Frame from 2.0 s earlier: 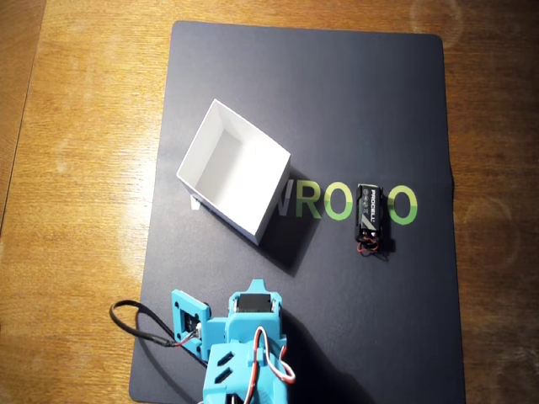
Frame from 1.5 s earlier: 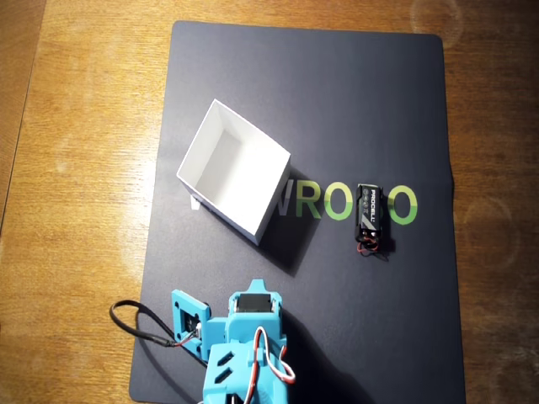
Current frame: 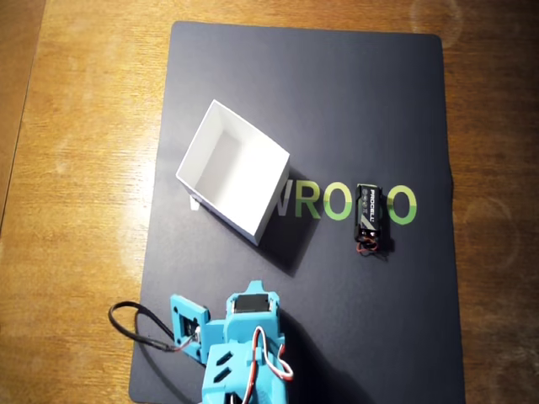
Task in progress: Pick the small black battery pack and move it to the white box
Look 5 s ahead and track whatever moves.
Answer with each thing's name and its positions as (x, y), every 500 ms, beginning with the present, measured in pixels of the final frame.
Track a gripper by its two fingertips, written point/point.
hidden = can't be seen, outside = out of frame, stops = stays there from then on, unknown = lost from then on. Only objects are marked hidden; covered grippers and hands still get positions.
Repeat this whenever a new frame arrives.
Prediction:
blue robot gripper: (256, 282)/(256, 290) (295, 223)/(294, 234) (332, 188)/(329, 201) (365, 190)/(362, 202) (386, 200)/(375, 200) (394, 211)/(374, 199) (392, 217)/(366, 199) (390, 222)/(359, 199) (388, 225)/(354, 200) (386, 224)/(351, 201) (385, 224)/(349, 202)

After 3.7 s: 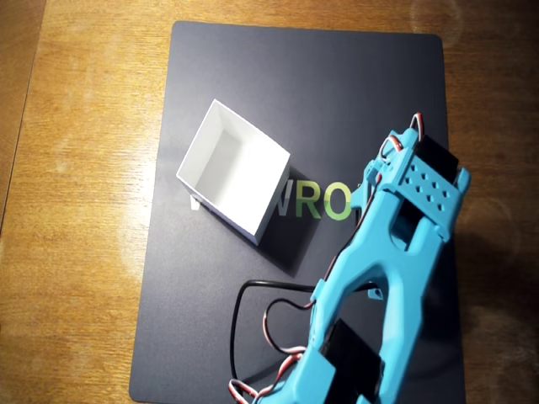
small black battery pack: (369, 214) hidden hidden hidden hidden hidden hidden hidden hidden (260, 45) (248, 105)
blue robot gripper: (389, 225)/(355, 199) (387, 224)/(353, 201) (386, 224)/(350, 202) (385, 223)/(349, 202) (381, 221)/(351, 203) (380, 221)/(353, 204) (382, 221)/(357, 205) (387, 221)/(362, 206) (369, 163)/(368, 181) (266, 40)/(283, 86) (228, 79)/(248, 123)

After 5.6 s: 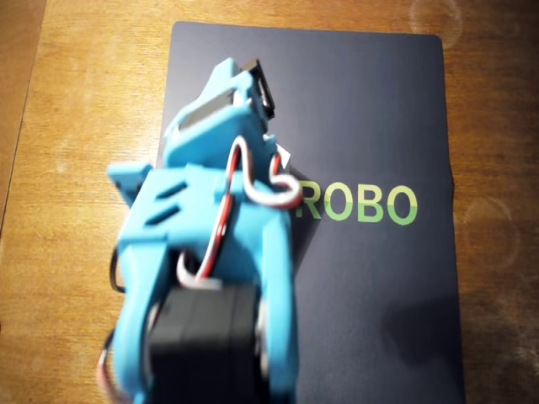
small black battery pack: (244, 96) hidden hidden hidden hidden (239, 177) (242, 176) (245, 177) (247, 179) stops
blue robot gripper: (229, 60)/(245, 112) (226, 111)/(235, 149) (219, 143)/(221, 174) (221, 154)/(217, 183) (229, 158)/(222, 185) (237, 162)/(227, 188) (242, 163)/(231, 188) (244, 162)/(232, 191) (245, 162)/(229, 195) (231, 154)/(220, 191) (208, 132)/(211, 179)

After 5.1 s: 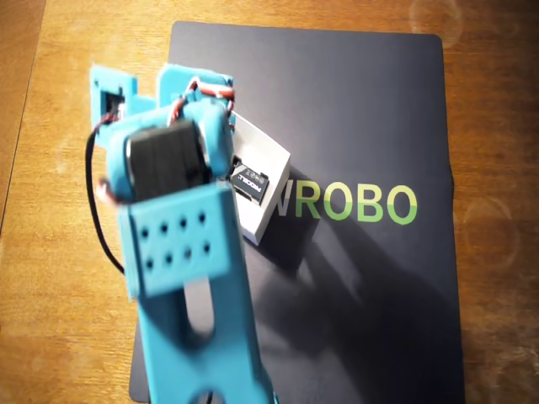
blue robot gripper: (203, 127)/(210, 176) (224, 155)/(229, 211) (245, 216)/(246, 259) (252, 247)/(252, 278) (253, 257)/(253, 281) (255, 267)/(255, 283) (256, 277)/(256, 286) stops

